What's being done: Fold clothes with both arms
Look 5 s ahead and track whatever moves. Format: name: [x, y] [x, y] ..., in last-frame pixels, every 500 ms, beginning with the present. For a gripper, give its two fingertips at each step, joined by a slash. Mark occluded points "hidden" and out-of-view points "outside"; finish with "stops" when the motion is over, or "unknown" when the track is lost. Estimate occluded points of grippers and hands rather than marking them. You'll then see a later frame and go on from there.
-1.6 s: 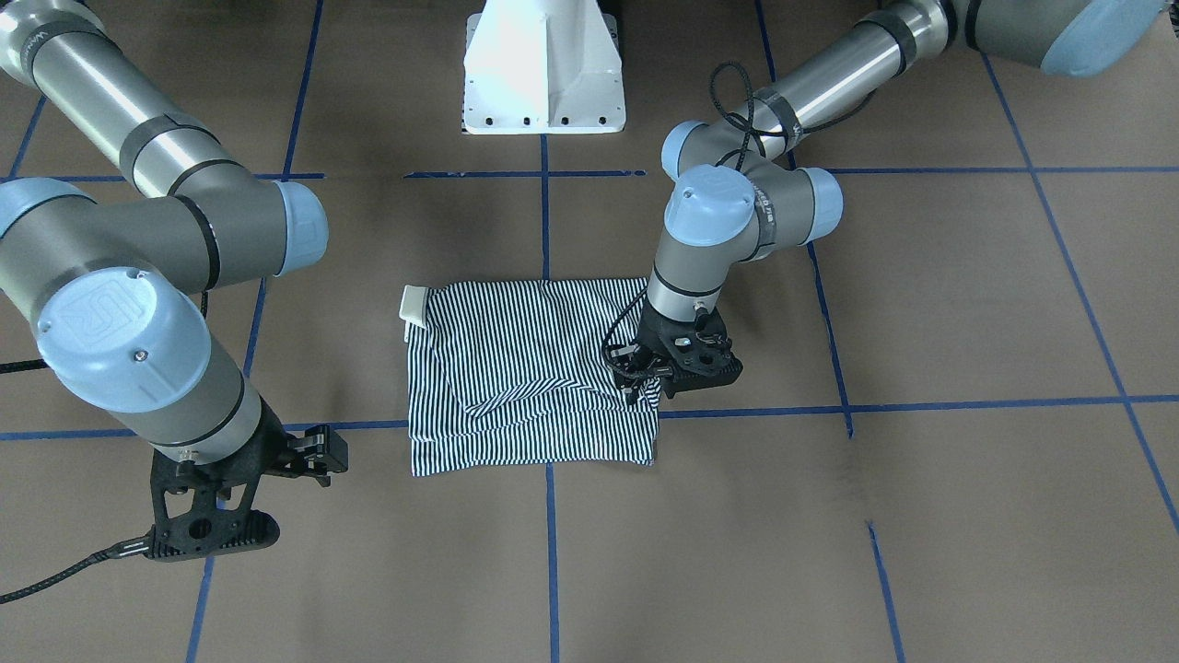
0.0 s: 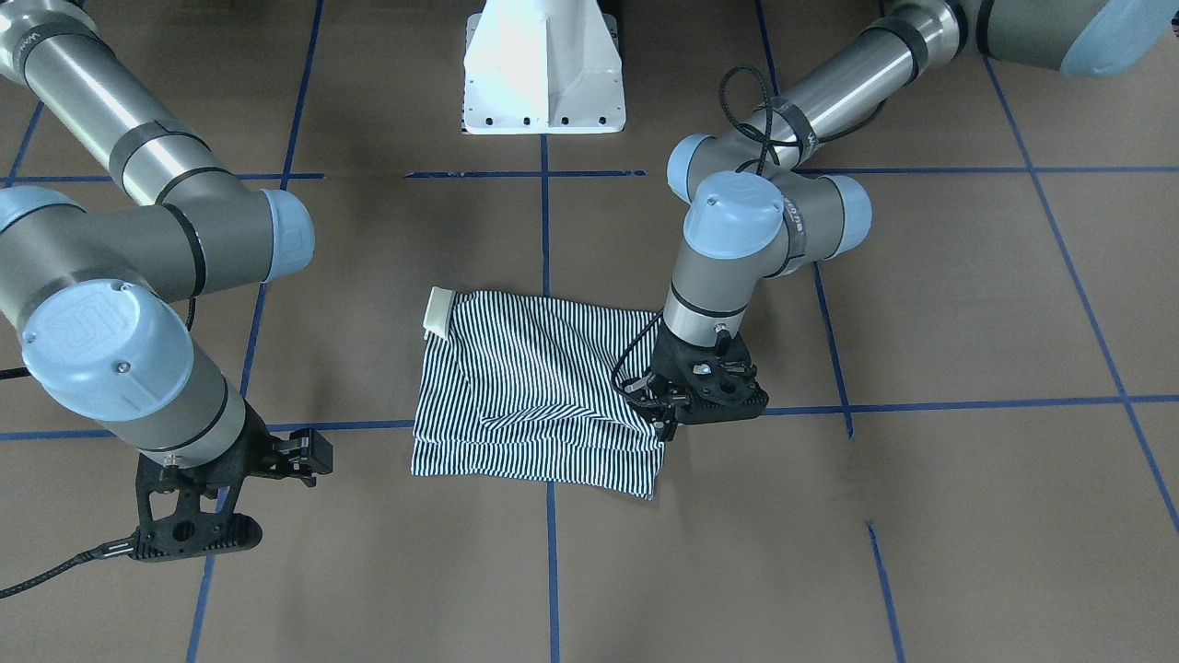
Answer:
robot's left gripper: [666, 440]/[664, 441] [689, 448]/[650, 453] [727, 444]/[657, 455] [781, 429]/[708, 436] [839, 421]/[763, 426] [859, 413]/[783, 417] stops
robot's right gripper: [310, 480]/[220, 492] [307, 482]/[216, 493] [343, 480]/[256, 490] [429, 448]/[351, 457] [503, 415]/[434, 426] [521, 416]/[466, 425] [513, 417]/[471, 425] [507, 418]/[481, 423] [486, 431]/[485, 431] [463, 455]/[462, 455] [463, 458]/[412, 468]

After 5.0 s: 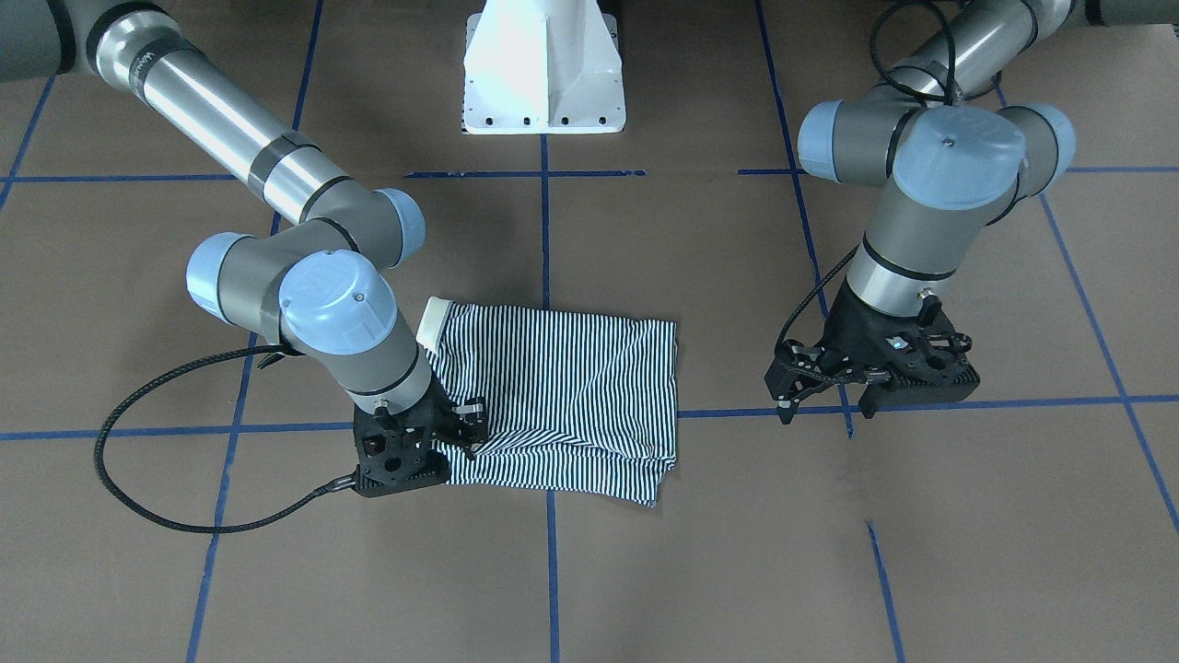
robot's left gripper: [861, 414]/[786, 419] [974, 402]/[893, 399] outside/[1142, 316] outside outside outside outside outside outside stops
robot's right gripper: [468, 457]/[423, 466] [276, 461]/[190, 476] outside outside outside outside outside outside stops

